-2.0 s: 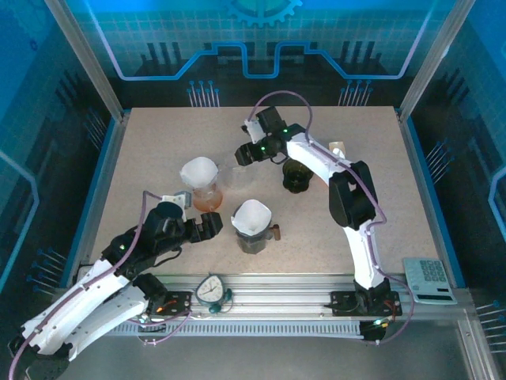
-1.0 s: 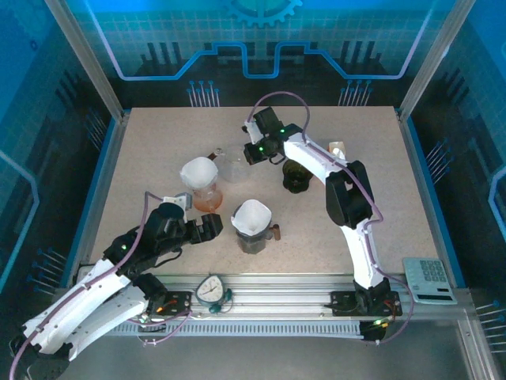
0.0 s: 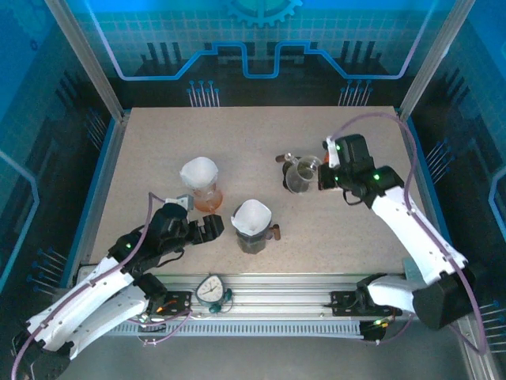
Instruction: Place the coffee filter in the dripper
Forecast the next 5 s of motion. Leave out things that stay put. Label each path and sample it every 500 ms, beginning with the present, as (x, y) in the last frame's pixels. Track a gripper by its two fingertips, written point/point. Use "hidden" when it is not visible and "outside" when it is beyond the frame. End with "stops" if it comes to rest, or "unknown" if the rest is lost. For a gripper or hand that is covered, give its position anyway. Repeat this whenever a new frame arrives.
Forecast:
clear glass server with wooden handle: (302, 173) (305, 189) (308, 205) stops
grey server with lined dripper: (253, 227) (253, 227) (253, 227) (253, 227) (253, 227) (253, 227) (254, 224) (253, 214) (252, 205) (251, 198) (248, 195)
robot's left gripper: (197, 228)/(221, 222) (197, 227)/(221, 221) (197, 227)/(221, 221) (196, 227)/(220, 221) (207, 240)/(221, 236) (226, 250)/(233, 247) (234, 244)/(240, 242) (235, 235)/(240, 232) (236, 222)/(241, 219) (235, 222)/(242, 218) (217, 235)/(224, 231)
robot's right gripper: (322, 172)/(322, 172) (326, 209)/(326, 209) (317, 203)/(332, 204) (299, 223)/(315, 219) (279, 251)/(289, 247) (272, 250)/(280, 247) (266, 245)/(274, 242) (263, 236)/(270, 234) (260, 226)/(267, 225) (259, 219)/(266, 219) (254, 216)/(261, 216)

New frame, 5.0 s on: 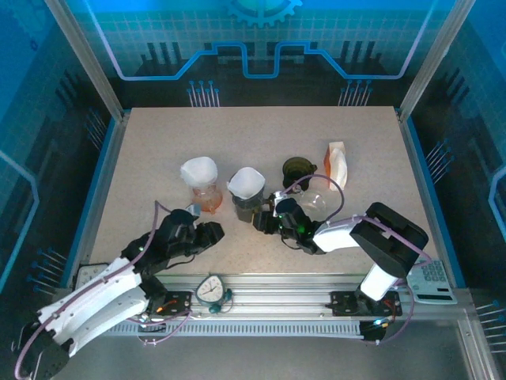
clear glass server with wooden handle: (311, 208) (311, 208) (311, 208) (311, 208) (310, 208) (306, 211) (292, 224) (277, 231) stops
grey server with lined dripper: (248, 195) (240, 180) (239, 178) stops
robot's left gripper: (218, 235)/(224, 231) (208, 243)/(215, 239) (206, 246)/(217, 238) (207, 241)/(226, 231) (210, 237)/(230, 228) stops
robot's right gripper: (254, 217)/(261, 216) (242, 198)/(249, 198) (241, 196)/(250, 196) (264, 204)/(278, 201) (313, 193)/(326, 194) (317, 198)/(322, 197) (297, 212)/(299, 211) (279, 219)/(282, 217) (276, 214)/(290, 206) (305, 177)/(322, 179) (304, 169)/(318, 172)

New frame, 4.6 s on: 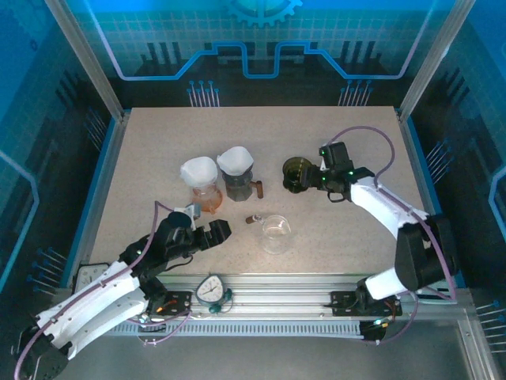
dark green dripper: (297, 174) (297, 174) (297, 174) (300, 178) (295, 195) (285, 208) (277, 218) stops
robot's right gripper: (306, 177)/(322, 180) (303, 168)/(316, 171) (307, 174)/(309, 174) (316, 173)/(317, 173) (305, 192)/(306, 192) (288, 209)/(289, 209) (290, 211)/(291, 211) (281, 211)/(298, 209) (299, 193)/(320, 191) (327, 174)/(339, 175) (331, 162)/(340, 165)

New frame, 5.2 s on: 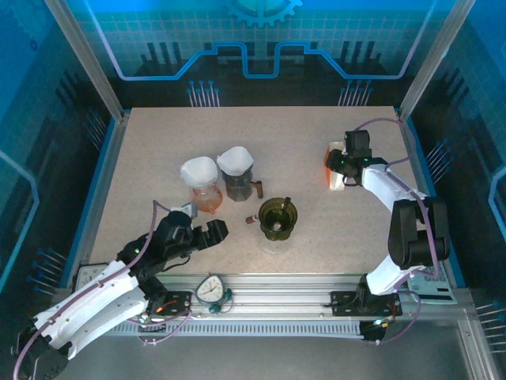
white paper coffee filter: (338, 167) (338, 167) (338, 167) (340, 170) (336, 178) (316, 192) (295, 208) (287, 211) (281, 210) (277, 212) (276, 212)
robot's left gripper: (204, 236)/(226, 228) (204, 236)/(226, 228) (204, 236)/(226, 228) (205, 236)/(226, 228) (205, 235)/(226, 227) (205, 235)/(226, 227) (206, 233)/(227, 225) (206, 233)/(227, 226) (206, 233)/(227, 225) (207, 233)/(228, 226) (212, 229)/(232, 222)
robot's right gripper: (331, 160)/(340, 163) (333, 158)/(339, 161) (335, 160)/(336, 160) (339, 158)/(339, 158) (341, 169)/(341, 169) (324, 185)/(324, 185) (297, 206)/(297, 206) (282, 208)/(282, 208) (273, 213)/(273, 213) (269, 221)/(273, 217) (268, 220)/(281, 205)

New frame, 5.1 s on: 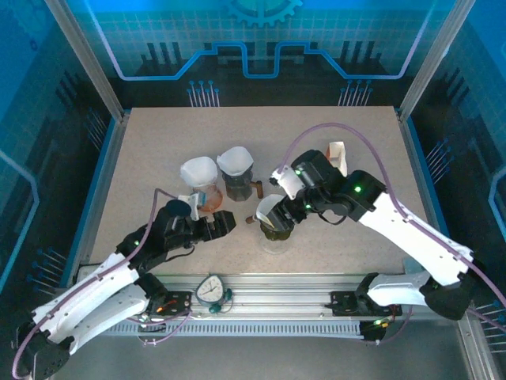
robot's left gripper: (216, 226)/(236, 219) (245, 205)/(263, 204) (254, 216)/(262, 217) (254, 217)/(263, 218) (254, 217)/(263, 218) (251, 211)/(266, 212) (255, 213)/(264, 214) stops
robot's right gripper: (271, 216)/(285, 201) (287, 205)/(304, 195) (290, 206)/(308, 196) (277, 212)/(295, 199) (276, 215)/(294, 201) (276, 216)/(293, 201) (276, 215)/(294, 201) (288, 197)/(307, 186) (293, 207)/(304, 201) stops

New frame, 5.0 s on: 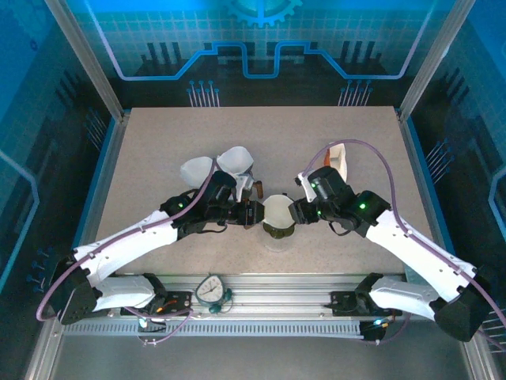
robot's right gripper: (294, 208)/(307, 202) (296, 202)/(302, 199) (295, 205)/(298, 203) (295, 205)/(298, 203) (295, 204)/(297, 203) (281, 206)/(300, 194) (277, 213)/(295, 200) (276, 214)/(294, 202) (278, 209)/(298, 196) (291, 199)/(314, 187) (296, 192)/(325, 182)

